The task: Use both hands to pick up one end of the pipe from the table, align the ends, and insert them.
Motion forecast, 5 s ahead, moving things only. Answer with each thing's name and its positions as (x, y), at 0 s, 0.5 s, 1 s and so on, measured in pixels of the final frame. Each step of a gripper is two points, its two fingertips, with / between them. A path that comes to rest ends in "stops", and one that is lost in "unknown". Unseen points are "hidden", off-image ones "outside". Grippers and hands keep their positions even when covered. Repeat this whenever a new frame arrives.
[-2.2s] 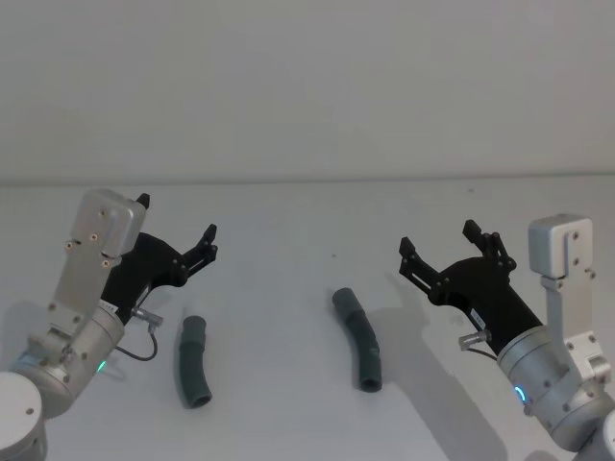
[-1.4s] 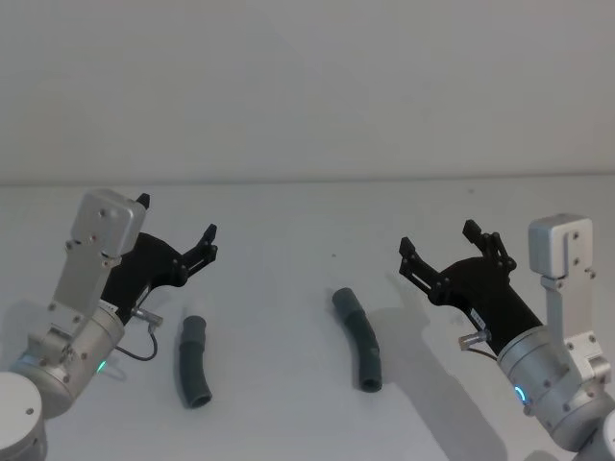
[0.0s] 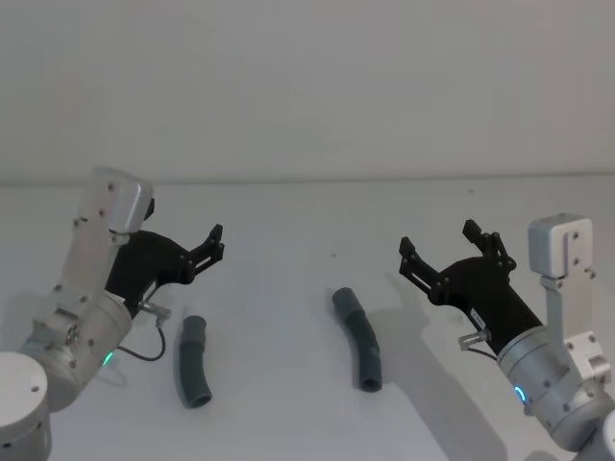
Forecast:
left gripper: (151, 200)/(219, 227) (149, 230)/(220, 257) (147, 261)/(220, 287) (143, 286)/(217, 307) (137, 309)/(213, 320) (145, 326)/(218, 334) (156, 332)/(226, 339) (166, 336)/(224, 342) (176, 340)/(218, 345) (182, 343)/(214, 347) (181, 339)/(210, 343)

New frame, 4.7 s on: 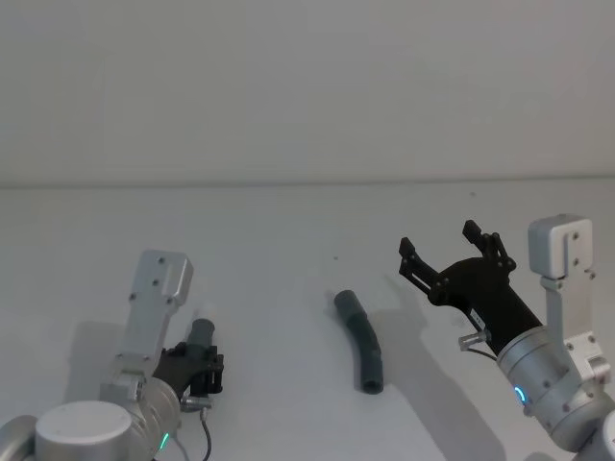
gray hose with white connector: (195, 358) (191, 350) (171, 303) (157, 276) (151, 268) (147, 265) stops
left gripper: (184, 344)/(212, 348) (180, 335)/(209, 340) (159, 290)/(189, 296) (147, 261)/(177, 272) (144, 252)/(172, 266) (140, 249)/(168, 264) stops
right gripper: (405, 239)/(469, 222) (405, 239)/(469, 222) (405, 239)/(469, 222) (405, 236)/(469, 218) (401, 232)/(468, 214) (398, 245)/(466, 233) (375, 270)/(442, 260) (347, 293)/(414, 277) (341, 310)/(406, 290) (339, 321)/(402, 306) (338, 330)/(400, 316)

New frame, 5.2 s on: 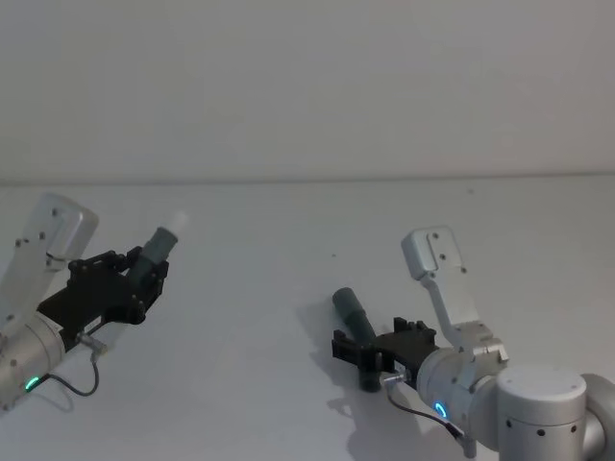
gray hose with white connector: (144, 264) (144, 264) (144, 264) (144, 264) (150, 261) (171, 251) (184, 249) (185, 262) (171, 285) stops
gray hose with wide socket: (362, 338) (362, 338) (361, 335) (361, 300) (358, 247) (354, 215) (350, 216) (354, 231) (362, 241) (366, 249) (368, 262)
left gripper: (138, 249)/(165, 263) (138, 249)/(165, 263) (138, 249)/(165, 263) (138, 249)/(165, 263) (146, 245)/(172, 262) (167, 235)/(190, 257) (184, 232)/(201, 260) (187, 245)/(196, 279) (179, 267)/(180, 305) stops
right gripper: (338, 332)/(399, 319) (347, 338)/(383, 327) (355, 342)/(376, 331) (355, 307)/(376, 297) (353, 259)/(375, 247) (351, 232)/(371, 214) (349, 238)/(367, 213) (355, 253)/(371, 227) (362, 262)/(378, 235) (368, 269)/(382, 242) (370, 282)/(382, 253)

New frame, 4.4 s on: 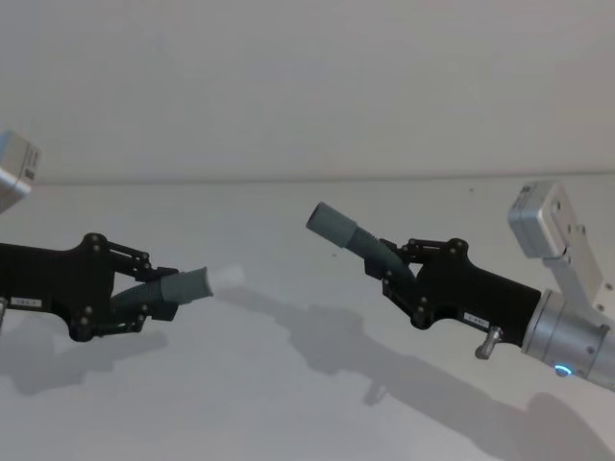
gray hose with white connector: (168, 289) (172, 288) (176, 288) (180, 289) (180, 299) (180, 307) (183, 308) stops
gray hose with wide socket: (366, 246) (368, 259) (370, 273) (369, 285) (361, 293) (353, 300) (347, 309) (341, 309) (337, 308) (334, 306) (331, 304)
left gripper: (177, 272)/(176, 309) (181, 271)/(180, 308) (185, 270)/(185, 307) (189, 271)/(188, 309) (189, 282)/(187, 319) (190, 289)/(186, 326) (192, 291)/(188, 327) (196, 291)/(191, 328) stops
right gripper: (367, 266)/(382, 240) (370, 279)/(382, 251) (373, 292)/(381, 262) (373, 304)/(379, 272) (366, 311)/(369, 279) (358, 318)/(362, 286) (353, 326)/(355, 295) (346, 326)/(349, 295) (342, 324)/(345, 294) (338, 323)/(341, 293) (333, 321)/(336, 291)

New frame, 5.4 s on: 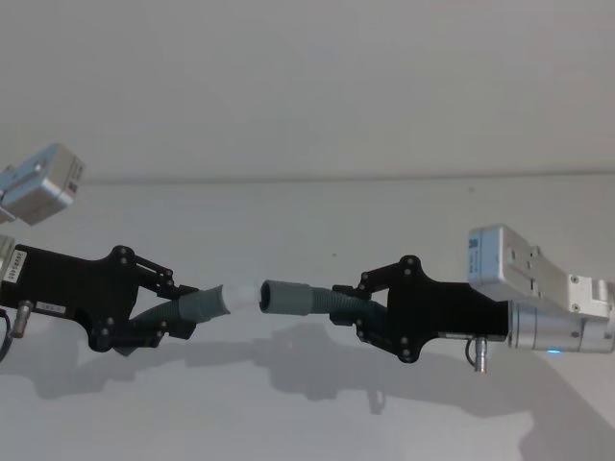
gray hose with wide socket: (328, 302) (328, 309) (329, 306) (331, 301) (330, 298) (326, 298) (322, 299) (323, 297) (322, 298) (317, 304) (314, 300)
right gripper: (331, 318)/(333, 288) (332, 325)/(334, 295) (333, 321)/(336, 291) (335, 317)/(338, 287) (334, 314)/(337, 284) (330, 315)/(332, 284) (327, 316)/(330, 285) (328, 314)/(330, 284) (329, 316)/(330, 285) (326, 321)/(326, 289) (321, 317)/(321, 285)

